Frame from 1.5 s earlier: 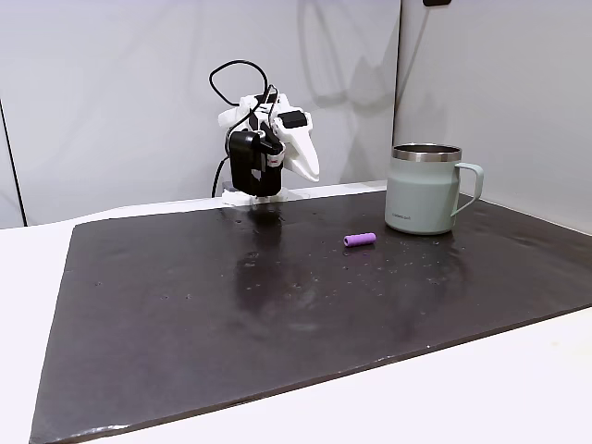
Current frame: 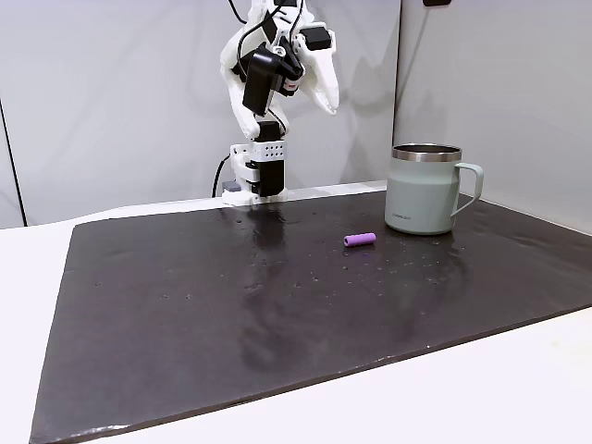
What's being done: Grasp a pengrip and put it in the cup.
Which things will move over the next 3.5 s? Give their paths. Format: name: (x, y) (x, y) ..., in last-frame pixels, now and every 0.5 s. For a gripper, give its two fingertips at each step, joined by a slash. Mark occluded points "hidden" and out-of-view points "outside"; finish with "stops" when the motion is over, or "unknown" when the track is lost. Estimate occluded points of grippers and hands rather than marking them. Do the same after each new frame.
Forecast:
purple pen grip: (360, 240) (360, 240) (360, 240) (359, 239) (358, 237) (358, 222) (365, 119) (408, 104)
white robot gripper: (335, 112)/(331, 114) (348, 156)/(338, 153) (361, 201)/(345, 192) (364, 224)/(349, 215) (360, 233)/(350, 225) (358, 226)/(352, 220) (366, 121)/(359, 118) (413, 104)/(401, 103)

